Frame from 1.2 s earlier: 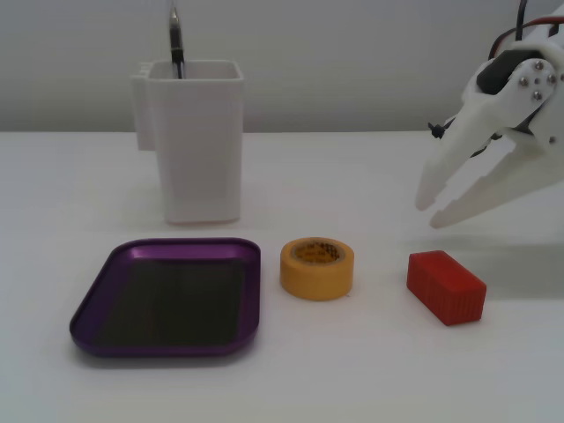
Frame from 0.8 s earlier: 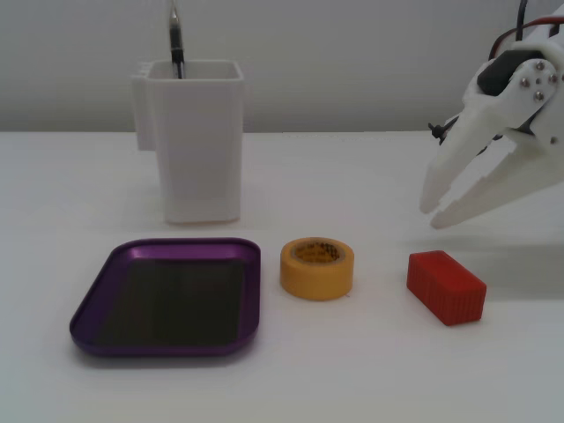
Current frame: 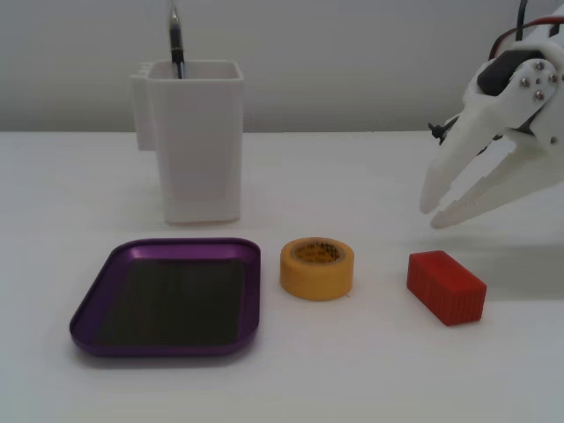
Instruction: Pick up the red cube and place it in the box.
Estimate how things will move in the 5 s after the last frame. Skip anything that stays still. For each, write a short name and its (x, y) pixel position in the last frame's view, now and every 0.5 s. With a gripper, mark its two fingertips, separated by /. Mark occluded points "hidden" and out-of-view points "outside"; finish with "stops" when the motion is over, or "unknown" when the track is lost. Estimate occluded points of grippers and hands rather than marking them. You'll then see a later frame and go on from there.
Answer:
red block: (446, 287) (446, 287) (446, 287) (446, 287) (446, 287) (451, 286) (435, 254) (321, 98) (183, 174) (170, 279) (167, 287)
gripper: (453, 261)/(453, 261) (437, 207)/(437, 207) (417, 166)/(395, 150) (467, 216)/(417, 217) (488, 263)/(437, 274) (480, 303)/(440, 312) (474, 288)/(462, 290) (321, 124)/(309, 117) (195, 195)/(181, 189) (197, 287)/(183, 284) (206, 279)/(154, 270)

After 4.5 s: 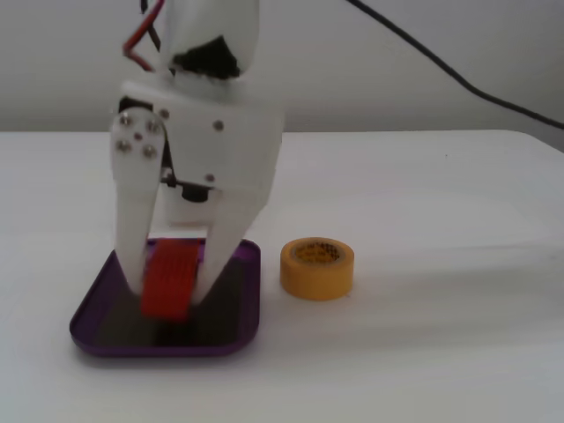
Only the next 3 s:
red block: (170, 279) (167, 287) (164, 295) (160, 302) stops
gripper: (197, 287)/(183, 284) (206, 279)/(154, 270) (222, 167)/(157, 148) (392, 43)/(332, 16) (440, 151)/(394, 120) (450, 205)/(412, 174) (458, 259)/(432, 240)

